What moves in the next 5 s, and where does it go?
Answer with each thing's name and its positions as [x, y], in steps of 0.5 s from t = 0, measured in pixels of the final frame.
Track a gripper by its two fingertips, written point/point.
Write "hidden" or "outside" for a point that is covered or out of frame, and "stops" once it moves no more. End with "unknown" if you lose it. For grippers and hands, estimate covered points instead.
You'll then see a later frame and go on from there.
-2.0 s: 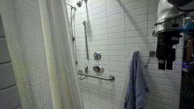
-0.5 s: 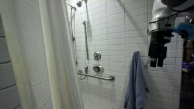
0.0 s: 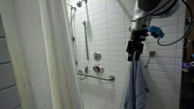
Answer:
gripper: [136, 62]/[130, 62] [123, 57]/[117, 58] [122, 57]/[115, 58] [121, 57]/[115, 58] [111, 57]/[105, 59] [98, 57]/[92, 59] [91, 57]/[86, 58] [85, 56]/[81, 57] [81, 56]/[78, 55] [78, 57]/[75, 57] [78, 57]/[75, 57]

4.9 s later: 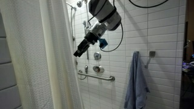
white shower curtain: [42, 54] [42, 54] [41, 54] [40, 54] [40, 54] [40, 54] [40, 54] [41, 55] [41, 55] [44, 55] [47, 55]
gripper: [78, 57]/[75, 57] [77, 59]/[74, 59] [69, 59]/[67, 59] [60, 60]/[60, 58] [56, 61]/[57, 59] [53, 61]/[54, 60] [53, 60]/[53, 60] [57, 58]/[57, 58] [62, 58]/[62, 58] [70, 59]/[70, 59] [78, 58]/[78, 58]

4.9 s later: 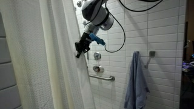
white shower curtain: [47, 55] [48, 55] [50, 54] [51, 54] [52, 54] [52, 54] [52, 54] [52, 54] [53, 54] [55, 54] [57, 55]
gripper: [78, 58]/[78, 58] [81, 58]/[81, 58] [85, 57]/[85, 57] [89, 56]/[89, 56] [90, 56]/[90, 56] [90, 56]/[90, 56] [90, 56]/[90, 56] [90, 56]/[90, 56] [91, 55]/[91, 55] [96, 54]/[96, 54] [101, 53]/[101, 53]

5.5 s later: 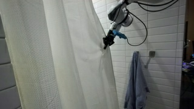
white shower curtain: [59, 55] [60, 55] [60, 55] [62, 54] [64, 54] [65, 54] [67, 54] stops
gripper: [105, 50]/[105, 50] [103, 49]/[102, 49] [103, 49]/[103, 49] [106, 48]/[106, 48] [107, 48]/[107, 48] [109, 47]/[109, 47] [111, 48]/[111, 48] [112, 48]/[112, 48] stops

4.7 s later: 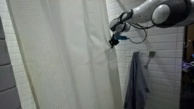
white shower curtain: [68, 54] [69, 54] [72, 54] [76, 54] [77, 54] [76, 54] [75, 54] [74, 54] [73, 54] stops
gripper: [112, 48]/[112, 48] [113, 49]/[113, 49] [114, 48]/[114, 48] [115, 48]/[115, 48] [116, 48]/[116, 48] [116, 48]/[116, 48] [118, 48]/[115, 48] [119, 46]/[113, 47] [121, 47]/[114, 47] [123, 47]/[115, 47] [124, 47]/[117, 47]

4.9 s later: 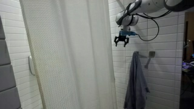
gripper: [124, 47]/[117, 47] [124, 48]/[117, 47] [127, 50]/[119, 50] [130, 51]/[122, 51] [133, 50]/[125, 51] [133, 51]/[125, 51] [132, 52]/[123, 52] [128, 55]/[119, 55] [129, 54]/[120, 55] [130, 54]/[122, 55] [130, 48]/[124, 50]

